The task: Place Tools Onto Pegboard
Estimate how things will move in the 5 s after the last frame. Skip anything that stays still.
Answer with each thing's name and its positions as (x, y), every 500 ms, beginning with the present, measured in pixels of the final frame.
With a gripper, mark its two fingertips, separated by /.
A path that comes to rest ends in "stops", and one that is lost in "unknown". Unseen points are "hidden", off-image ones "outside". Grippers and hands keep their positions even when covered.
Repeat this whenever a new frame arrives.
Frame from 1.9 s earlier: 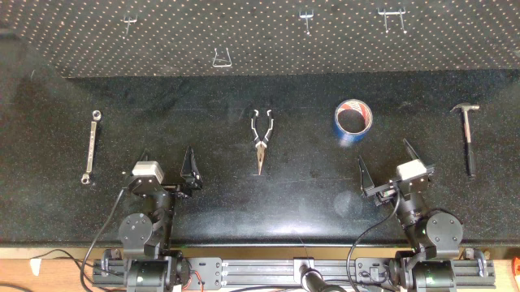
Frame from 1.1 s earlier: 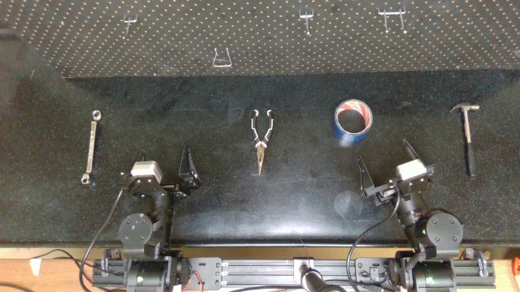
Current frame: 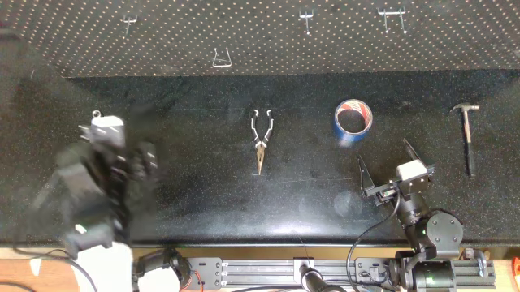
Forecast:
silver ring wrench: (91, 148) (91, 148) (91, 148) (91, 148) (91, 148) (90, 144) (110, 115) (130, 86) (132, 84) (135, 79) (139, 63)
left gripper: (106, 152)/(147, 147) (65, 148)/(102, 145) (76, 145)/(110, 144) (80, 144)/(112, 145) (89, 144)/(95, 144) (87, 140)/(93, 140) (107, 113)/(113, 113) (128, 87)/(134, 86) (130, 85)/(136, 84) (130, 83)/(140, 82) (127, 83)/(152, 81)

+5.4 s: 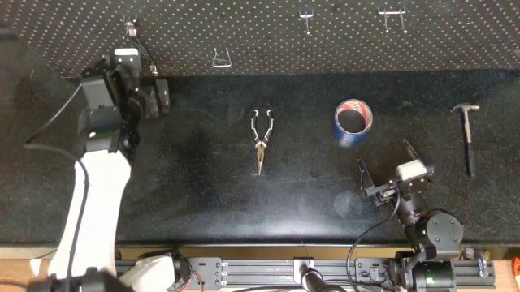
needle-nose pliers: (262, 139) (262, 139) (262, 139) (262, 139) (262, 139) (261, 139) (261, 139) (259, 139) (224, 101) (206, 69) (204, 48)
left gripper: (124, 82)/(162, 79) (172, 107)/(210, 105) (220, 131)/(258, 131) (242, 127)/(279, 127) (245, 127)/(281, 127) (248, 127)/(275, 127) (251, 127)/(270, 127) (250, 127)/(268, 127) (214, 91)/(235, 89) (194, 60)/(216, 57) (191, 39)/(213, 37)

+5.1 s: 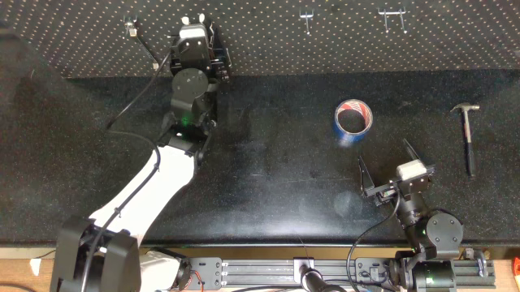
needle-nose pliers: (204, 44) (209, 45) (214, 51) (218, 58) stops
left gripper: (191, 35)/(212, 32) (197, 36)/(217, 34) (195, 37)/(226, 34) (178, 52)/(224, 48) (148, 111)/(193, 103) (131, 147)/(175, 137) (133, 149)/(177, 140) (135, 150)/(180, 143) stops
right gripper: (359, 156)/(404, 139) (359, 156)/(404, 139) (359, 156)/(404, 139) (359, 156)/(404, 139) (359, 156)/(404, 139) (359, 156)/(404, 139) (359, 156)/(404, 139) (359, 156)/(404, 139) (342, 129)/(383, 121) (327, 114)/(363, 112) (321, 118)/(351, 114)

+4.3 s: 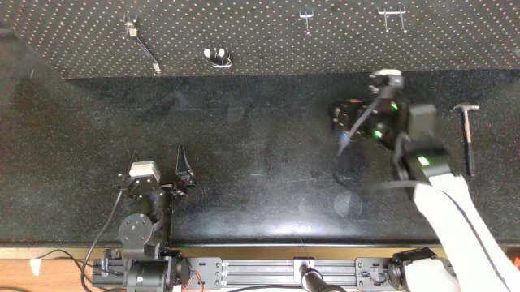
blue tape roll: (352, 121) (352, 121) (344, 92) (333, 55) (316, 39) (311, 33) stops
right gripper: (330, 109)/(367, 108) (323, 122)/(357, 119) (319, 98)/(340, 95) (315, 65)/(322, 62) (296, 49)/(302, 47) (289, 42)/(296, 39) (286, 40)/(297, 36) (293, 48)/(311, 42) (339, 84)/(363, 80) (385, 120)/(416, 118) (427, 150)/(462, 149)

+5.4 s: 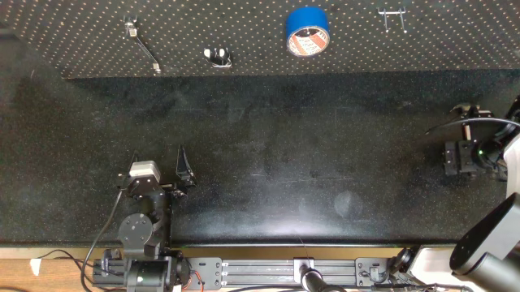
claw hammer: (468, 137) (466, 137) (466, 137) (464, 137) (464, 133) (425, 78) (398, 60) (390, 59) (390, 57) (389, 44) (390, 34)
right gripper: (444, 155)/(479, 153) (442, 154)/(475, 152) (442, 154)/(475, 152) (461, 152)/(469, 152) (461, 149)/(469, 148) (419, 97)/(427, 97) (394, 78)/(402, 78) (386, 76)/(396, 76) (381, 83)/(402, 82) (372, 114)/(415, 111) (367, 141)/(413, 135)

